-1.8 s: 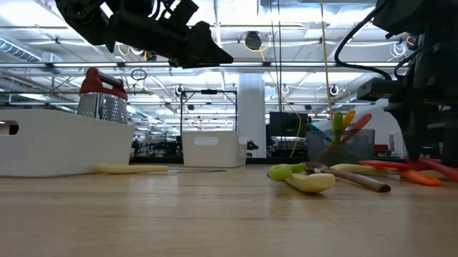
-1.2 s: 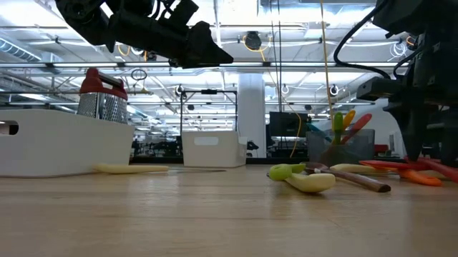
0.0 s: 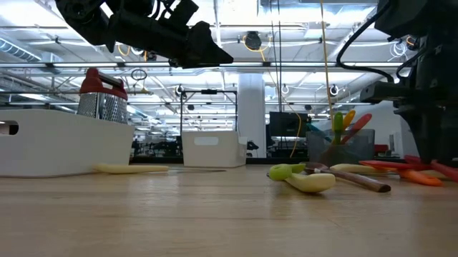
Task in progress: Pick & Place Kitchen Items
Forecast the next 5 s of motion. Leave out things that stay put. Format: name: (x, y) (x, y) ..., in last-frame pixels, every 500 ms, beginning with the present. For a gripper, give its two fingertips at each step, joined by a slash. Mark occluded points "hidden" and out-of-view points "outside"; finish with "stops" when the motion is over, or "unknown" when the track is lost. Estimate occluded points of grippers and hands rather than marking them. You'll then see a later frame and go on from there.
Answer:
red plastic spoon: (436, 166) (432, 165) (430, 162) (426, 134) (389, 97) (334, 64) (279, 32) (252, 22) (246, 24) (244, 28) (242, 33)
robot's left gripper: (222, 61)/(233, 58) (222, 61)/(233, 58) (222, 61)/(233, 58) (222, 61)/(233, 57) (223, 60)/(235, 51) (226, 49)/(237, 29) (227, 32)/(237, 5) (228, 32)/(237, 5) (228, 36)/(235, 4) (223, 46)/(229, 14) (231, 39)/(235, 4)
robot's right gripper: (429, 164)/(441, 166) (426, 179)/(437, 182) (430, 178)/(434, 178) (418, 146)/(422, 147) (362, 88)/(364, 89) (299, 44)/(300, 46) (267, 34)/(267, 36) (243, 21)/(243, 23) (240, 22)/(240, 24) (239, 27)/(239, 29) (238, 28)/(238, 30)

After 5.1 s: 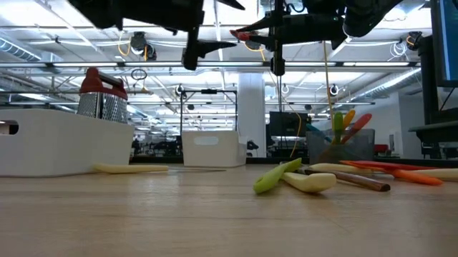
red plastic spoon: (241, 35) (240, 26) (240, 29) (235, 43) (223, 61) (208, 82) (211, 95) (219, 106) (215, 111) (211, 116) (211, 119)
robot's left gripper: (237, 40)/(243, 5) (247, 47)/(258, 12) (248, 45)/(254, 28) (251, 40)/(252, 37) (218, 88)/(220, 87) (214, 85)/(216, 84) (231, 83)/(232, 81) (224, 105)/(225, 104) (216, 118)/(218, 117) (218, 124)/(221, 122) (219, 123)/(222, 121)
robot's right gripper: (237, 30)/(237, 32) (236, 23)/(236, 25) (236, 24)/(236, 26) (237, 21)/(237, 28) (245, 46)/(247, 60) (244, 41)/(245, 54) (242, 28)/(242, 40) (252, 20)/(251, 31) (257, 16)/(256, 27) stops

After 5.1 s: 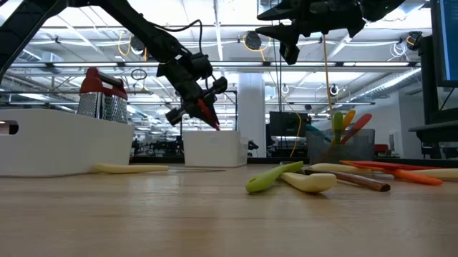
red plastic spoon: (210, 119) (211, 121) (213, 125) (220, 138) stops
robot's left gripper: (217, 124)/(220, 122) (217, 125)/(220, 123) (216, 126)/(225, 119) (212, 107)/(221, 97) (196, 84)/(203, 75) (181, 73)/(187, 66) (217, 62)/(222, 48) (228, 56)/(236, 40) (258, 99)/(268, 87) (279, 121)/(291, 108) (273, 129)/(284, 118)
robot's right gripper: (258, 18)/(256, 28) (258, 17)/(256, 28) (258, 17)/(256, 28) (258, 17)/(256, 28) (264, 16)/(261, 27) (264, 16)/(261, 27) (265, 24)/(262, 34) (265, 25)/(262, 34) (267, 25)/(264, 35) (284, 17)/(281, 25) (297, 33)/(295, 40)

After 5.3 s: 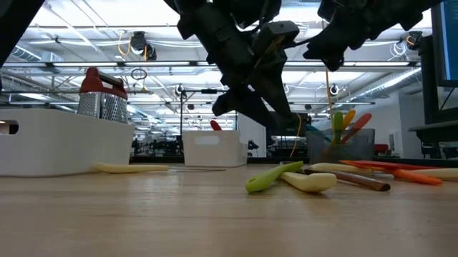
green plastic spoon: (273, 177) (273, 177) (273, 177) (273, 177) (273, 177) (273, 177) (270, 177) (264, 176) (257, 176) (252, 176) (242, 151)
brown wooden spoon: (341, 178) (341, 178) (341, 178) (341, 178) (341, 178) (346, 177) (348, 177) (348, 177) (348, 177) (351, 176) (356, 176)
robot's left gripper: (264, 131)/(276, 121) (264, 130)/(275, 120) (257, 121)/(268, 112) (253, 114)/(266, 99) (263, 139)/(280, 126) (263, 174)/(282, 165) (239, 188)/(257, 183) (241, 188)/(259, 184) (244, 193)/(251, 192) (248, 191)/(250, 190) (252, 148)/(253, 147)
robot's right gripper: (308, 47)/(305, 54) (313, 51)/(309, 62) (329, 59)/(323, 75) (330, 53)/(324, 69) (330, 53)/(325, 69) (329, 52)/(323, 68) stops

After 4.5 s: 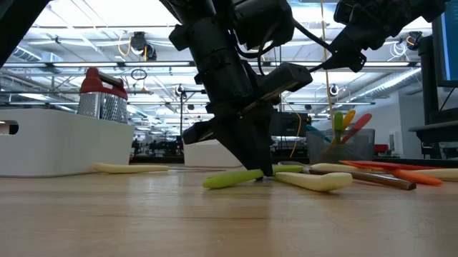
green plastic spoon: (252, 176) (242, 151) (220, 81) (213, 78) (211, 97) (218, 113) (219, 124) (214, 133) (211, 139) stops
robot's left gripper: (248, 191)/(250, 190) (252, 148)/(253, 147) (227, 82)/(228, 81) (216, 77)/(216, 76) (211, 94)/(212, 93) (218, 115)/(219, 114) (213, 128)/(214, 127) (212, 130)/(214, 129) (208, 134)/(219, 128) (207, 99)/(218, 89) (199, 42)/(206, 29)
robot's right gripper: (328, 50)/(323, 68) (327, 50)/(323, 67) (327, 50)/(322, 67) (327, 50)/(322, 66) (327, 50)/(322, 66) (327, 50)/(322, 66) (327, 50)/(322, 66) (327, 50)/(322, 66) (327, 49)/(322, 67) (331, 41)/(323, 61) (313, 33)/(304, 52)

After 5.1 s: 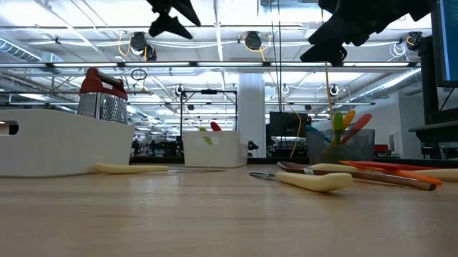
brown wooden spoon: (356, 176) (356, 176) (356, 176) (356, 176) (356, 176) (356, 176) (356, 176) (357, 176) (324, 146) (269, 82) (228, 21)
robot's left gripper: (193, 38)/(200, 25) (160, 23)/(161, 5) (123, 17)/outside (112, 27)/(108, 8) stops
robot's right gripper: (309, 41)/(302, 59) (283, 44)/(281, 62) (277, 66)/(281, 84) (293, 104)/(306, 121) (314, 142)/(333, 150) (315, 145)/(335, 152) (327, 191)/(345, 189) (340, 198)/(356, 194) (324, 173)/(327, 174) (242, 56)/(243, 58) (225, 30)/(225, 31)

